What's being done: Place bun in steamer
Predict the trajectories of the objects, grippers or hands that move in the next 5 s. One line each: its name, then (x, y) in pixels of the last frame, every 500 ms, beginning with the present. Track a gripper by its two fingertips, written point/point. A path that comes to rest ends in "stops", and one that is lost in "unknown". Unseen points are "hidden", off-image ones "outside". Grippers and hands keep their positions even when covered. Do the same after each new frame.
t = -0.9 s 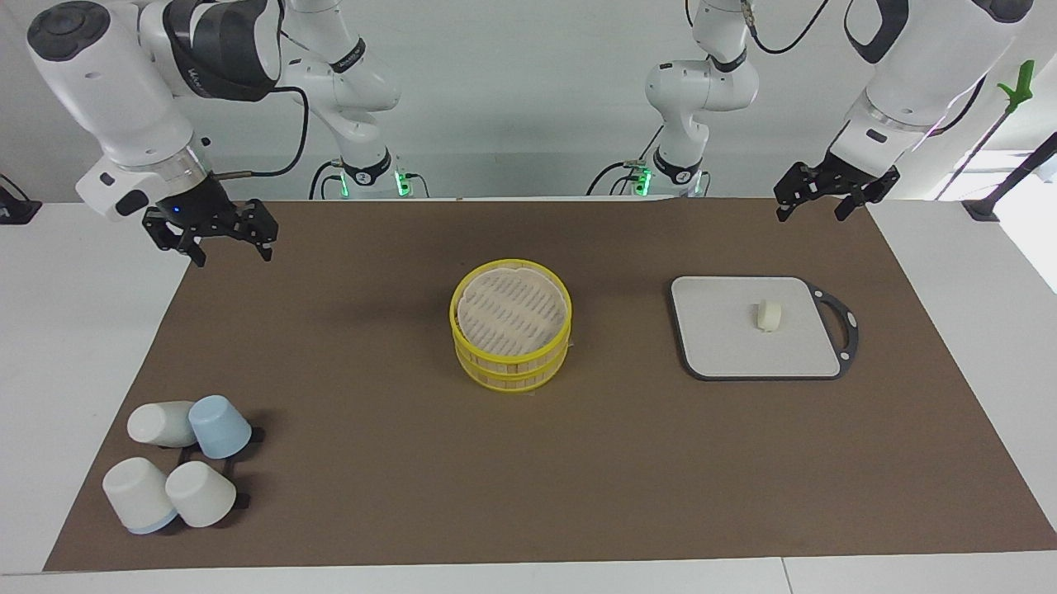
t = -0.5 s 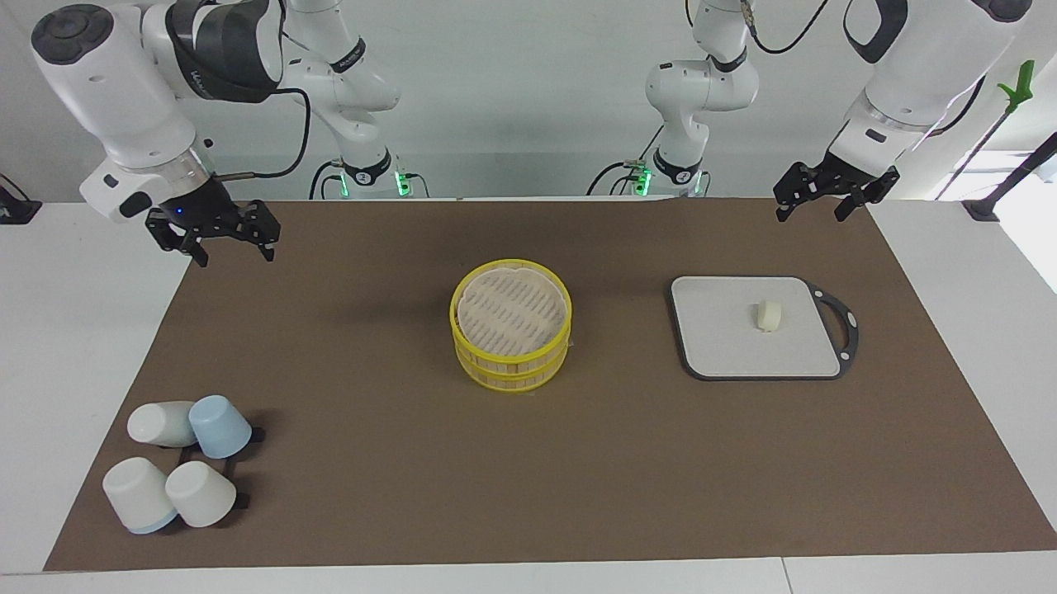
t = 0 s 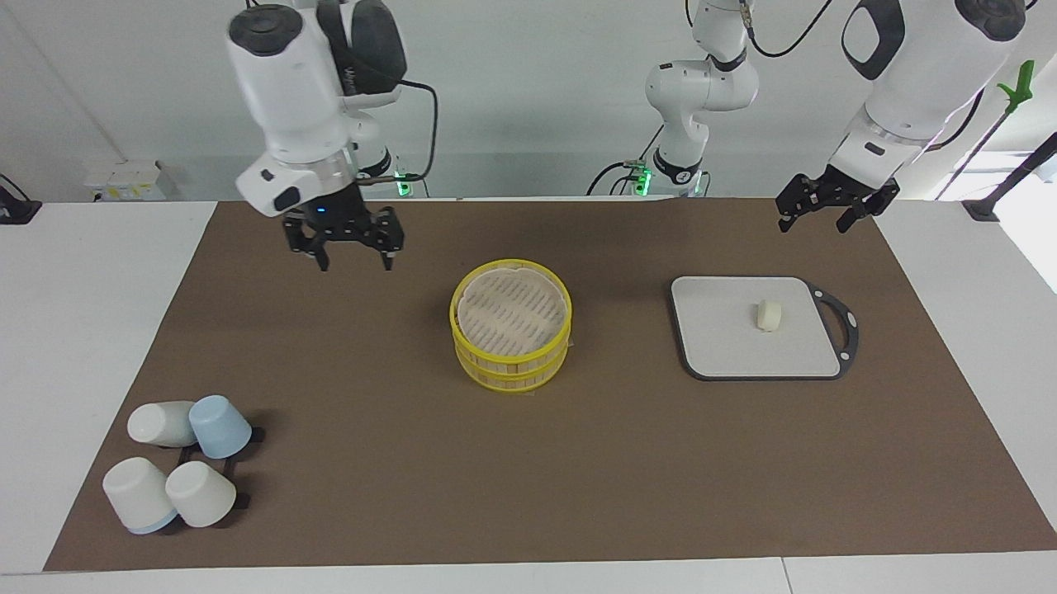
yellow-rimmed bamboo steamer lid: (510, 315) (510, 315) (510, 315) (510, 315) (491, 309) (354, 324) (187, 349) (180, 348) (192, 345) (246, 337) (420, 301)
small white bun: (768, 315) (768, 315) (768, 315) (768, 315) (765, 315) (709, 317) (592, 322) (523, 325) stops
robot's left gripper: (786, 228)/(840, 227) (757, 288)/(803, 294) (742, 311)/(785, 319) (740, 310)/(781, 320) (753, 316)/(768, 320) (721, 320)/(737, 319) (561, 324)/(577, 321) (514, 334)/(530, 331) (505, 333)/(544, 325) (643, 300)/(687, 286) (795, 241)/(842, 234)
robot's right gripper: (317, 267)/(376, 266) (494, 277)/(545, 277) (530, 293)/(576, 293) (545, 303)/(579, 303) (553, 301)/(558, 301) (377, 328)/(384, 328) (246, 334)/(252, 333) (253, 332)/(260, 332) (259, 330)/(265, 330) (357, 323)/(362, 324) (508, 294)/(514, 294)

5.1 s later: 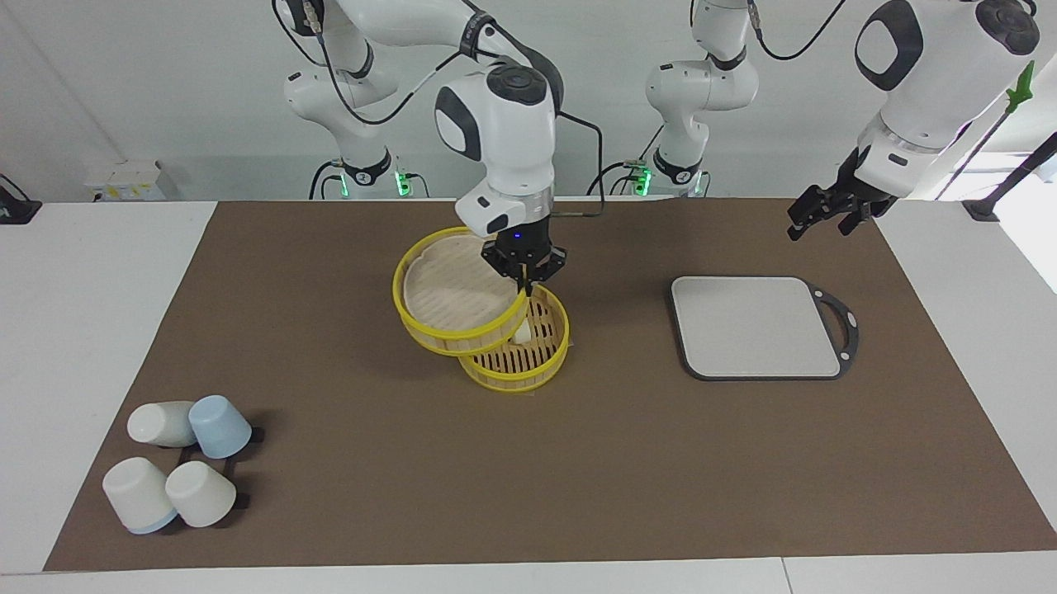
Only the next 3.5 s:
yellow-rimmed bamboo steamer lid: (461, 292) (504, 296) (511, 310) stops
robot's left gripper: (795, 236)/(842, 230) (787, 212)/(837, 209) (789, 216)/(842, 213) stops
robot's right gripper: (522, 293)/(527, 294) (563, 308)/(568, 309) (568, 316)/(573, 316) (565, 322)/(570, 323) (555, 323)/(574, 325) (479, 315)/(533, 313) (281, 279)/(344, 272) (224, 278)/(284, 275)

